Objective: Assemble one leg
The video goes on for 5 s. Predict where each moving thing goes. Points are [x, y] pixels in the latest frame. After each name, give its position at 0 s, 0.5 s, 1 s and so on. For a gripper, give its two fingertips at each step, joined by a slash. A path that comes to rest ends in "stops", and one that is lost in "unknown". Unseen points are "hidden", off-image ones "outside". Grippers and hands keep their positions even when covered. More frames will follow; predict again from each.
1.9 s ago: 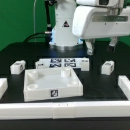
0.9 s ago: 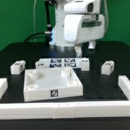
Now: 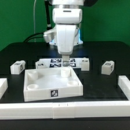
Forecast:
white square tabletop: [52, 83] [52, 83] [52, 83] [52, 83] [51, 83] [48, 82] [59, 83] [84, 87] [92, 88] [95, 88] [97, 89]
gripper: [66, 65]/[67, 60] [55, 69]/[53, 63] [55, 71]/[54, 65] [55, 76]/[55, 69] [55, 73]/[55, 71] [55, 73]/[55, 72] [65, 73]/[65, 72] [89, 77]/[88, 76] [91, 77]/[91, 77] [96, 78]/[96, 77] [97, 79]/[95, 76]

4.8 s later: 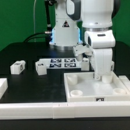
gripper: [96, 78]/[96, 77] [98, 81]/[94, 74] [97, 77]/[93, 70] [95, 67]/[92, 61] [91, 68]/[97, 62] [92, 67]/[108, 63] [95, 65]/[114, 64] [96, 64]/[115, 64] [96, 64]/[115, 65] [94, 63]/[112, 64] [98, 60]/[116, 61]

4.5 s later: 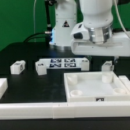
white table leg with tags: [108, 68] [108, 68] [108, 68] [107, 68] [106, 67] [104, 63] [104, 53] [105, 55] [105, 52] [117, 53] [116, 54]
gripper: [94, 63]/[112, 64] [98, 60]/[116, 61] [97, 63]/[115, 64] [99, 63]/[115, 65] [103, 64]/[111, 64] [102, 61]/[110, 62] [101, 49]/[109, 50] [102, 53]/[111, 53] [100, 53]/[109, 52] [110, 55]/[120, 53] [109, 58]/[120, 57]

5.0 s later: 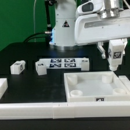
white square tabletop: [97, 89] [97, 89] [97, 89] [97, 89] [96, 89] [96, 89] [96, 89] [95, 88] [94, 88] stops
white table leg with tags: [116, 54] [119, 61] [123, 67] [123, 71] [122, 73] [121, 75] [121, 75] [121, 76] [119, 78] [117, 79] [117, 79]
gripper: [109, 58]/[120, 57] [107, 61]/[118, 60] [117, 72]/[128, 71] [115, 75]/[125, 73] [115, 79]/[126, 78] [113, 79]/[124, 78] [113, 78]/[124, 76] [114, 78]/[124, 77] [111, 81]/[121, 80] [107, 82]/[125, 80] [104, 83]/[128, 80]

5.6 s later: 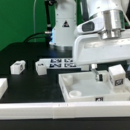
white square tabletop: [94, 88] [94, 88] [94, 88] [94, 88] [94, 88] [97, 88] [99, 88] stops
white table leg with tags: [117, 79] [117, 79] [118, 79] [119, 79] [118, 79] [117, 79] [117, 78] [121, 79] stops
gripper: [103, 81]/[127, 78] [106, 78]/outside [106, 80]/outside [113, 79]/[124, 77] [112, 79]/[124, 77] [111, 77]/[122, 78] [114, 75]/[122, 78] [122, 75]/[125, 79] [121, 74]/[126, 81] [113, 74]/outside [108, 78]/outside

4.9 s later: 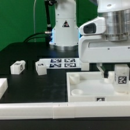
gripper: [109, 77]/outside [110, 79]/outside [114, 78]/[126, 78] [116, 77]/[126, 79] [123, 76]/[127, 81] [123, 75]/[129, 83] [115, 76]/outside [110, 80]/outside [114, 80]/[129, 80] [116, 80]/[126, 81] [117, 79]/[124, 83]

